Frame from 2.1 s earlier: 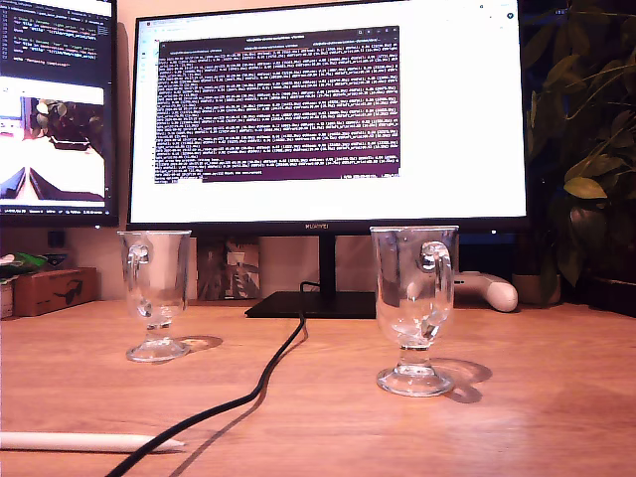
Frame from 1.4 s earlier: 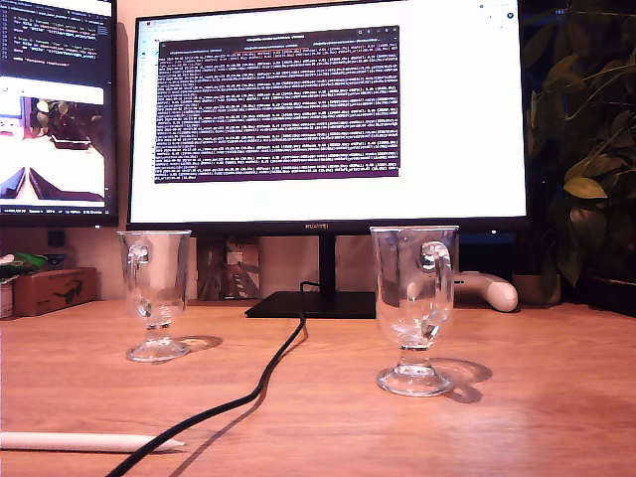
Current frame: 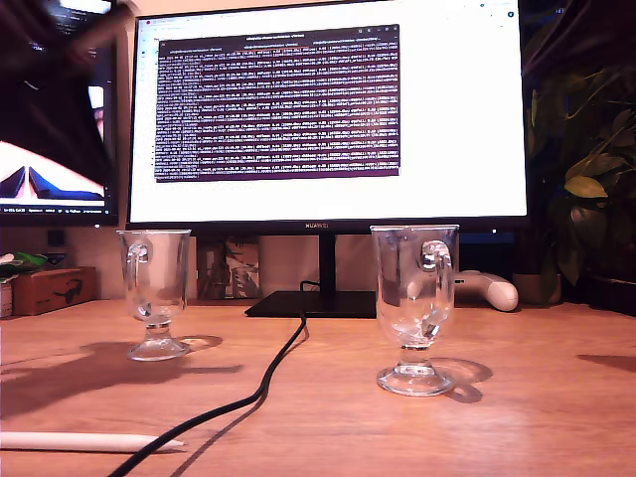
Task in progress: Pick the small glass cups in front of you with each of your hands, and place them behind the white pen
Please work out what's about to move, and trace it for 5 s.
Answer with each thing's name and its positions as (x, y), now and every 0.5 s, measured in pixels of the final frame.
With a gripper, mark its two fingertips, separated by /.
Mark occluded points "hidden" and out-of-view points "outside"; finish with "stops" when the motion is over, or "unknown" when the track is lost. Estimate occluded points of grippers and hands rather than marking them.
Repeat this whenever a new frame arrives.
clear glass cup with handle: (156, 291) (156, 291) (156, 291) (156, 291) (156, 291) (156, 291) (157, 291) (159, 291) (161, 290) (153, 290) (141, 288)
clear glass cup with handle: (415, 305) (415, 305) (415, 305) (415, 305) (415, 305) (415, 305) (415, 305) (404, 303) (392, 301) (388, 295) (377, 286)
left gripper: (107, 189)/(116, 189) (111, 225)/(139, 219) (115, 260)/(161, 249) (121, 269)/(166, 259) (127, 277)/(171, 269) (128, 275)/(174, 268) (129, 274)/(176, 267) (134, 272)/(172, 267) (135, 271)/(157, 270) (122, 268)/(138, 269) (107, 261)/(124, 263)
right gripper: (522, 72)/(527, 79) (509, 81)/(515, 90) (497, 91)/(504, 101) (485, 153)/(511, 175) (474, 215)/(519, 248) (432, 235)/(476, 256) (414, 264)/(457, 269) (409, 281)/(442, 277) (402, 278)/(432, 274) (401, 261)/(430, 258) (394, 238)/(421, 234)

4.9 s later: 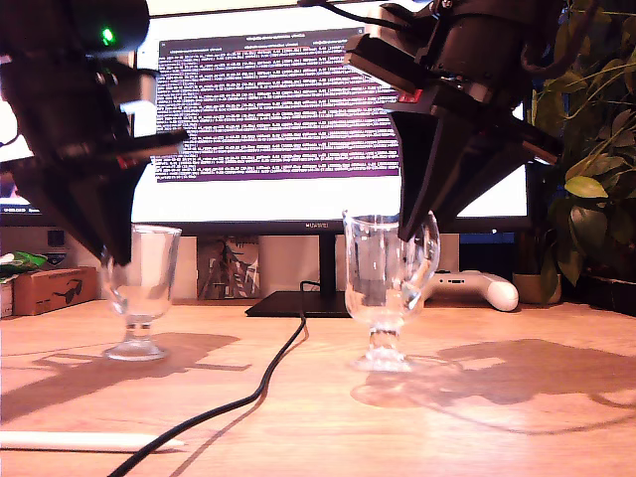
clear glass cup with handle: (141, 289) (139, 285) (132, 216) (91, 235) (79, 244) (69, 267) (58, 290) (54, 300) (54, 301) (47, 303) (42, 310)
clear glass cup with handle: (388, 287) (337, 281) (270, 245) (195, 215) (171, 221) (170, 255) (169, 289) (166, 307) (162, 316) (147, 321) (142, 322)
left gripper: (107, 264)/(124, 265) (103, 249)/(122, 253) (94, 175)/(111, 176) (42, 191)/(62, 193) (24, 198)/(43, 199) (14, 223)/(32, 222) (4, 247)/(21, 245) (0, 257)/(16, 255) (0, 259)/(15, 256) (0, 265)/(8, 259) (0, 275)/(3, 271)
right gripper: (403, 241)/(430, 237) (358, 228)/(382, 222) (296, 202)/(321, 202) (224, 175)/(252, 178) (201, 184)/(230, 188) (197, 219)/(225, 220) (192, 254)/(220, 252) (185, 268)/(214, 265) (176, 266)/(209, 264) (175, 276)/(209, 281) (176, 262)/(212, 272)

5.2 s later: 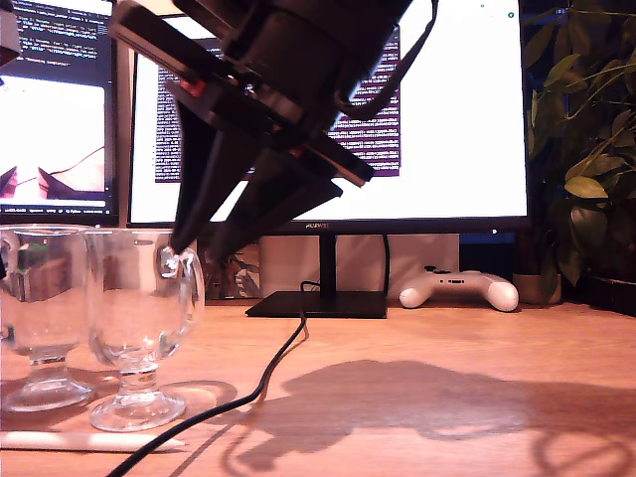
right gripper: (176, 252)/(214, 263) (182, 240)/(219, 255) (188, 227)/(224, 247) (210, 213)/(243, 234) (296, 203)/(315, 213) (396, 213)/(404, 217) (571, 236)/(579, 239) outside outside outside outside

